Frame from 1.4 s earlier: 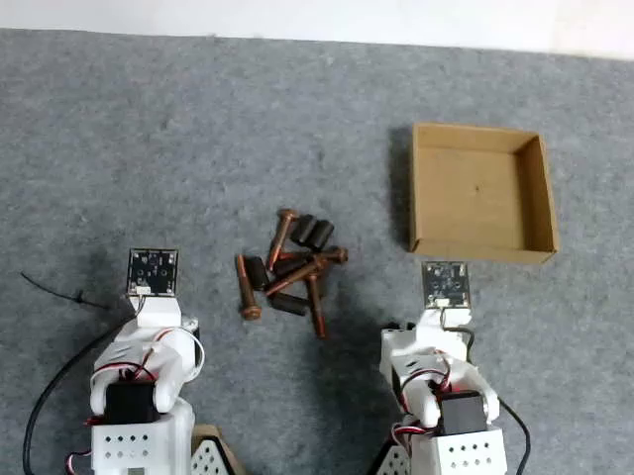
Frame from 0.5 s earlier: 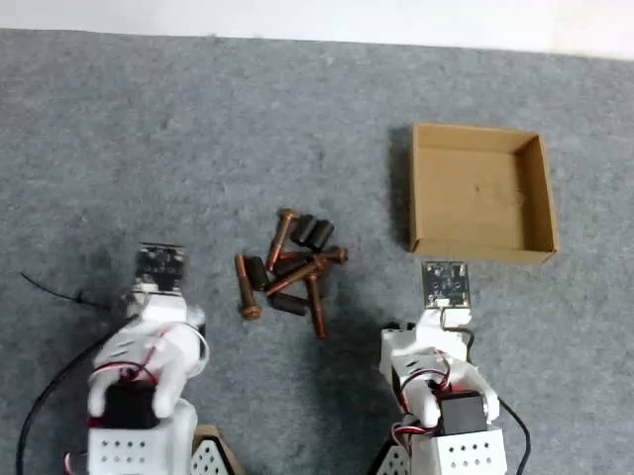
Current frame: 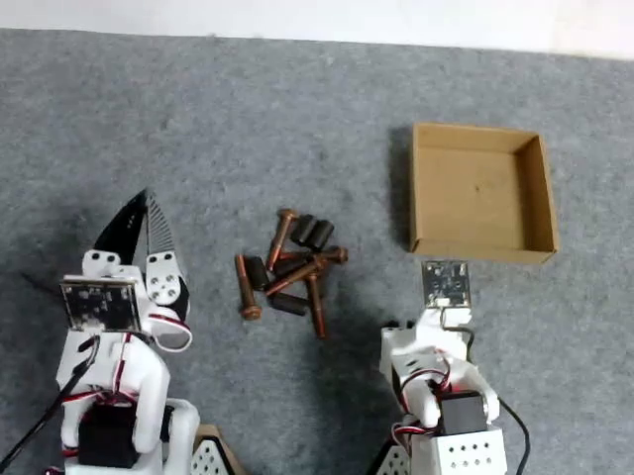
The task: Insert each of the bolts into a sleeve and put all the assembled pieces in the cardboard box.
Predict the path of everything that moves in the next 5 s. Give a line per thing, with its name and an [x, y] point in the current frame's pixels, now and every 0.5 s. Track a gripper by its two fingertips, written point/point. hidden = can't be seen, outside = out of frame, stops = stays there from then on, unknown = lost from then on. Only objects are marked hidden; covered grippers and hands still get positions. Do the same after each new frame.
left gripper: [145, 189]/[151, 189] [152, 190]/[158, 190] [160, 192]/[166, 192] [167, 193]/[173, 193] stops
right gripper: [408, 323]/[414, 323] [380, 294]/[390, 293] [351, 266]/[365, 263] [323, 237]/[341, 233] [319, 234]/[343, 232] [314, 232]/[340, 232] [311, 230]/[339, 235] [312, 230]/[338, 239] [325, 231]/[343, 240] [337, 231]/[350, 237] [354, 225]/[369, 229]

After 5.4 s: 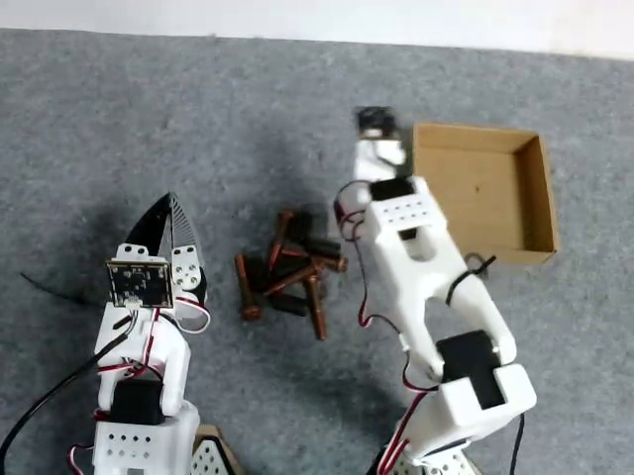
black sleeve: [323, 246] hidden hidden hidden hidden hidden hidden [361, 292] stops
copper bolt: [294, 277] [292, 279] [288, 282] [283, 285] stops
right gripper: [354, 229]/[373, 228] [327, 257]/[345, 242] [324, 261]/[341, 244] [321, 264]/[338, 245] [328, 263]/[340, 247] [331, 255]/[348, 243] [340, 261]/[360, 252] [357, 281]/[381, 273] [363, 293]/[388, 284] [358, 298]/[383, 286] [357, 298]/[379, 285]

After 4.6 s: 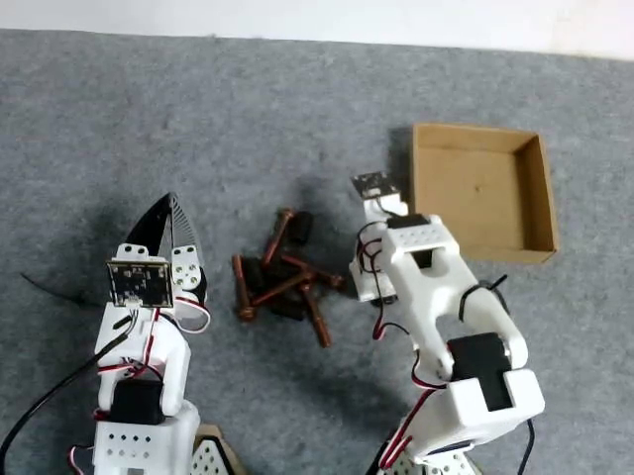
black sleeve: [361, 290] [361, 289] [361, 289] [360, 280] [355, 238] [364, 242] [369, 239] [405, 232] stops
left gripper: [167, 193]/[173, 193] [167, 193]/[173, 193] [167, 193]/[173, 193] [167, 193]/[173, 193] [167, 193]/[173, 193] [168, 194]/[174, 194] [209, 209]/[217, 211] [282, 263]/[287, 268] [280, 273]/[296, 289] [278, 275]/[297, 294] [277, 276]/[297, 296]
right gripper: [357, 299]/[381, 286] [357, 298]/[379, 285] [357, 297]/[376, 285] [355, 287]/[373, 276] [348, 244]/[367, 236] [355, 247]/[374, 240] [360, 243]/[380, 237] [394, 235]/[416, 231] stops

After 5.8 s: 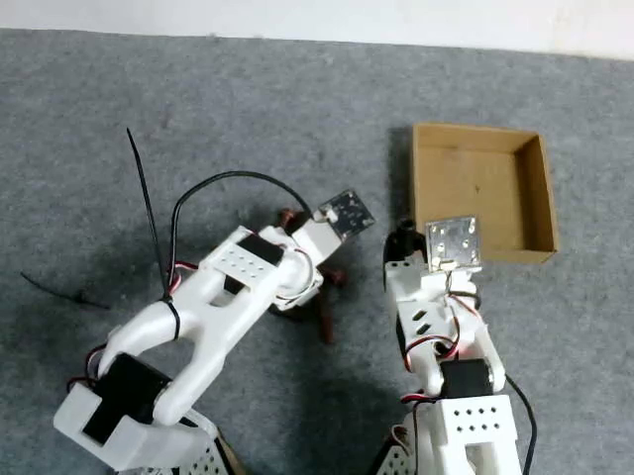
black sleeve: [405, 232] [404, 237] [403, 235] [382, 211] [359, 222] [335, 233] [311, 243] [309, 249] stops
copper bolt: hidden hidden hidden hidden hidden hidden [254, 205] [273, 214] [277, 216] [279, 220] [285, 227]
copper bolt: [323, 310] [313, 306] stops
left gripper: [279, 277]/[295, 294] [283, 278]/[292, 288] [278, 274]/[287, 284] [278, 263]/[288, 273] [268, 243]/[282, 249] [258, 222]/[275, 224] [248, 202]/[268, 200] [267, 210]/[288, 209] [272, 213]/[293, 212] [273, 218]/[294, 217] [277, 226]/[298, 224]
right gripper: [394, 235]/[416, 231] [393, 239]/[415, 236] [392, 237]/[414, 234] [371, 213]/[394, 208] [347, 225]/[370, 217] [324, 237]/[345, 226] [301, 248]/[321, 235] [300, 254]/[319, 239] stops

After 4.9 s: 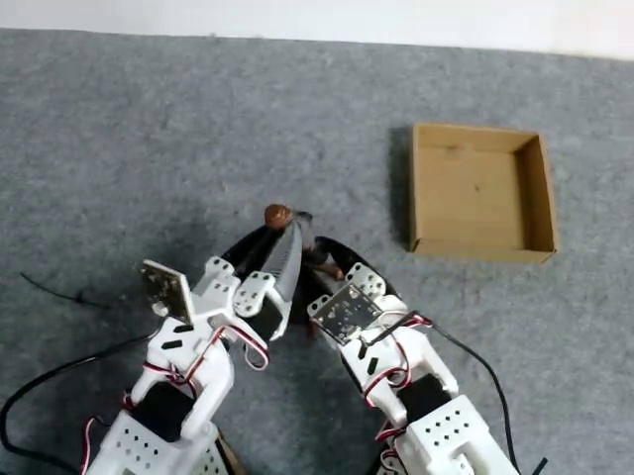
black sleeve: [308, 250] [308, 250] [308, 250] [309, 251] [365, 230] [456, 151] [477, 149] hidden hidden [467, 191] [467, 191]
copper bolt: [283, 225] [292, 237] [307, 250] [308, 251] [364, 226] [457, 145] [476, 151] [469, 178] hidden [467, 183] [467, 183]
left gripper: [275, 224]/[296, 222] [283, 235]/[303, 234] [280, 245]/[352, 263] [217, 211]/[279, 202] [216, 211]/[278, 201] [216, 210]/[277, 201] [217, 216]/[282, 208] [209, 215]/[275, 205] [177, 214]/[241, 192] [167, 213]/[230, 189] [165, 213]/[228, 188]
right gripper: [299, 255]/[319, 240] [299, 255]/[319, 240] [299, 255]/[319, 240] [300, 256]/[320, 241] [356, 234]/[376, 223] [445, 152]/[467, 149] [464, 156]/[488, 157] [449, 184]/[482, 185] [404, 205]/[441, 198] [323, 249]/[356, 237] [298, 245]/[329, 236]

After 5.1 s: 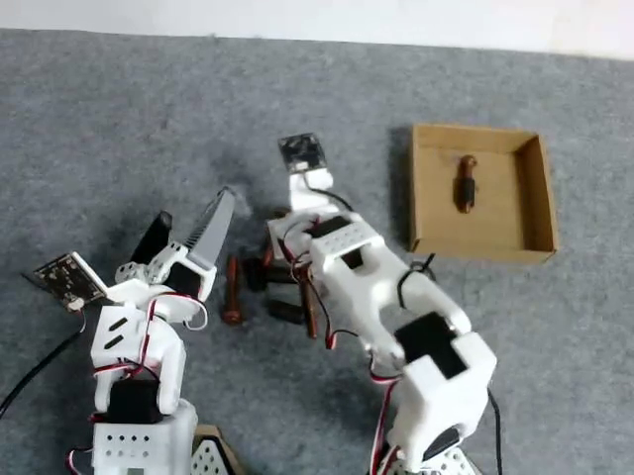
left gripper: [165, 213]/[228, 188] [167, 213]/[229, 189] [167, 213]/[230, 189] [167, 213]/[230, 189] [167, 213]/[230, 189] [177, 219]/[238, 200] [202, 234]/[259, 226] [227, 249]/[279, 253] [247, 249]/[295, 261] [263, 236]/[307, 248] [267, 231]/[309, 243]
right gripper: [296, 242]/[326, 234] [295, 238]/[327, 235] [293, 232]/[322, 231] [296, 224]/[320, 224] [318, 217]/[338, 216] [341, 218]/[361, 215] [347, 232]/[367, 227] [353, 247]/[373, 239] [354, 248]/[376, 240] [358, 245]/[380, 238] [364, 242]/[386, 237]

